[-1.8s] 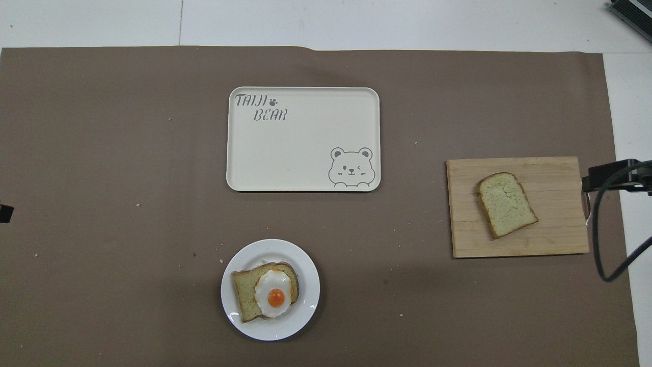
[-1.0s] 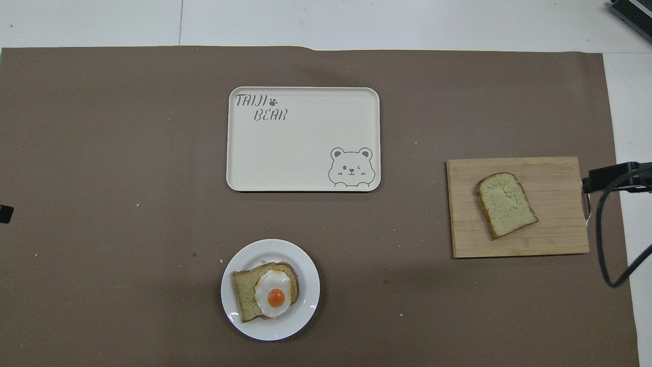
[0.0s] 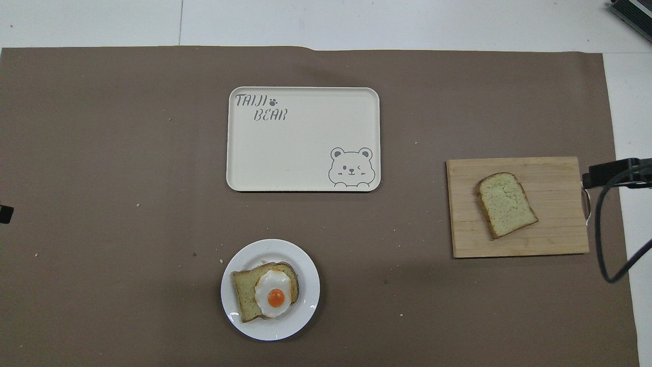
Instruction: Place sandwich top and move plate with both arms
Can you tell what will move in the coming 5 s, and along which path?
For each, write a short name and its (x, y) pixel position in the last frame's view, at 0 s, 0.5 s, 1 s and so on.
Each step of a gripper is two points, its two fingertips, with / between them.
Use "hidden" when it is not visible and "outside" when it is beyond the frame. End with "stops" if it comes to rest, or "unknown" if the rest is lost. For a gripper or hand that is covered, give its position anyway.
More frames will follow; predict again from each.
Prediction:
robot's right gripper: (649, 179)/(588, 179) (648, 179)/(587, 179) (650, 181)/(589, 180) (649, 181)/(589, 181) (649, 181)/(589, 181) (649, 181)/(589, 181) (649, 181)/(589, 181) (649, 181)/(589, 181) (650, 171)/(590, 170) (645, 163)/(588, 168) (614, 149)/(567, 159)

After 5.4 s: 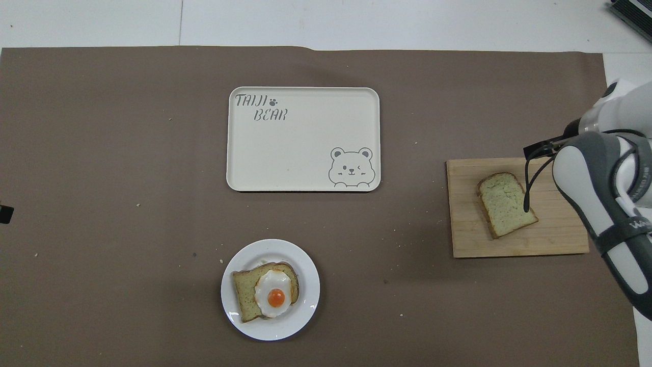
plain bread slice: (506, 205) (506, 205) (506, 205) (506, 205) (506, 204) (499, 204) (482, 212) (468, 230) (447, 244) (347, 258) (292, 274)
robot's right gripper: (566, 147)/(527, 155) (561, 166)/(526, 175) (546, 186)/(514, 193) (530, 197)/(514, 201) (524, 199)/(521, 200) (518, 196)/(516, 196) (507, 208)/(505, 208) (487, 229)/(485, 230) (445, 246)/(443, 247) (368, 255)/(366, 255) (312, 276)/(309, 276)

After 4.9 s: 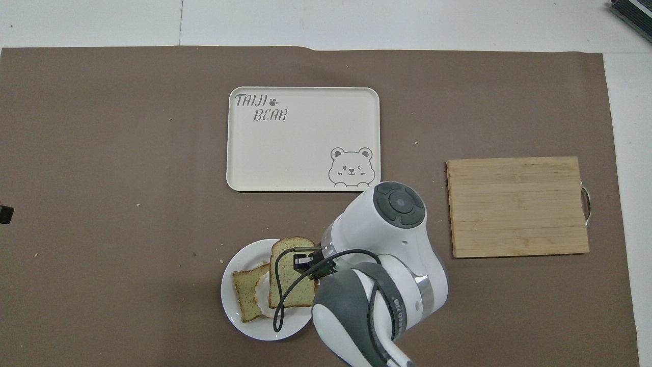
plain bread slice: (293, 273) (279, 277) stops
robot's left gripper: (5, 216)/outside (5, 216)/outside (4, 216)/outside (5, 216)/outside (4, 216)/outside (4, 216)/outside (4, 216)/outside (4, 216)/outside (33, 206)/outside (100, 197)/(60, 192) (151, 224)/(127, 224)
robot's right gripper: (316, 273)/(314, 273) (301, 278)/(299, 277) (331, 261)/(306, 264) (368, 227)/(331, 231) (431, 188)/(396, 190) (481, 157)/(443, 156) (545, 140)/(498, 139) (634, 158)/(577, 150) outside/(608, 166) (639, 192)/(580, 184) (640, 197)/(580, 190)

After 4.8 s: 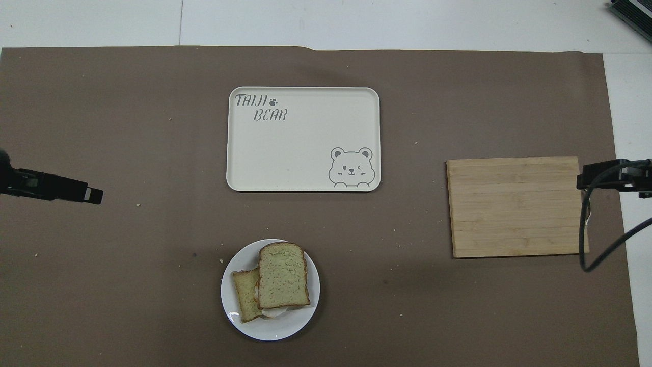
plain bread slice: (283, 276) (283, 276) (283, 276) (283, 276) (283, 276) (284, 276) (286, 275) (291, 274) (288, 265) (282, 202) (290, 152)
round white plate: (270, 290) (270, 290) (270, 290) (270, 290) (270, 290) (270, 290) (273, 290) (277, 290) (274, 283) (270, 221) (280, 172)
bread slice with fried egg: (265, 292) (265, 292) (265, 292) (265, 292) (265, 292) (265, 292) (267, 292) (271, 292) (269, 285) (265, 224) (274, 175)
robot's left gripper: (135, 214)/(105, 210) (175, 241)/(162, 242) (192, 265)/(184, 265) (206, 275)/(199, 274) (222, 280)/(214, 279) (232, 282)/(223, 280) (230, 282)/(227, 282) (234, 285)/(233, 284) (224, 270)/(224, 270) (222, 220)/(221, 220) (236, 172)/(235, 172)
robot's right gripper: (640, 196)/(580, 189) (639, 197)/(580, 190) (640, 197)/(580, 190) (641, 192)/(581, 185) (640, 191)/(580, 185) (639, 190)/(580, 187) (638, 191)/(579, 188) (637, 192)/(578, 190) (647, 178)/(587, 175) (642, 180)/(582, 178) (641, 180)/(582, 178)

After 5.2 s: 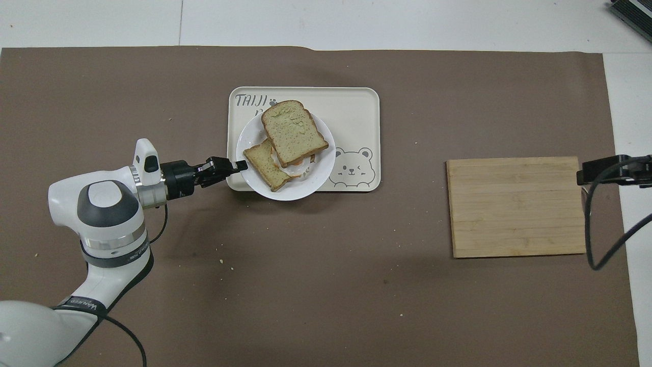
plain bread slice: (294, 134) (295, 116) stops
round white plate: (286, 153) (288, 137) stops
bread slice with fried egg: (280, 156) (282, 140) stops
robot's left gripper: (245, 160)/(245, 160) (250, 146)/(248, 147) (250, 142)/(243, 149) (238, 148)/(218, 157) (182, 153)/(151, 152) (74, 156)/(25, 144) (21, 168)/outside (14, 177)/outside (12, 194)/outside (15, 197)/outside (10, 193)/outside

